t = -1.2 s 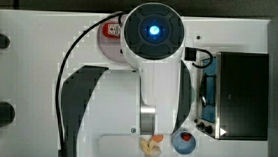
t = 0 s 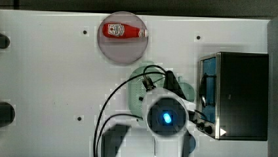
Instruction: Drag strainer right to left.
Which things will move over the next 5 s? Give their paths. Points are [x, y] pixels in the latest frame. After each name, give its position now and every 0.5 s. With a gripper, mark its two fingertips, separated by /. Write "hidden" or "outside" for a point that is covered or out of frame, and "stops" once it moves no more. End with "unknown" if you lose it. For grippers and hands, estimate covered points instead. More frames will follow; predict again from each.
green oval strainer: [146, 94] [146, 94] [146, 94] [146, 94] [138, 93] [125, 93] [111, 94] [98, 94] [88, 91] [76, 89] [65, 89]
gripper: [160, 108]/[149, 86] [150, 104]/[145, 85] [146, 104]/[144, 86] [136, 103]/[134, 86] [126, 104]/[125, 87] [110, 102]/[110, 84] [97, 103]/[96, 85] [85, 104]/[85, 87] [73, 96]/[74, 78] [61, 96]/[62, 79] [55, 98]/[57, 81]

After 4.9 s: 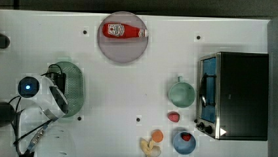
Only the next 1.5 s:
gripper: [56, 97]/[57, 80] [59, 107]/[59, 89] [64, 101]/[57, 80] [117, 84]/[104, 54]

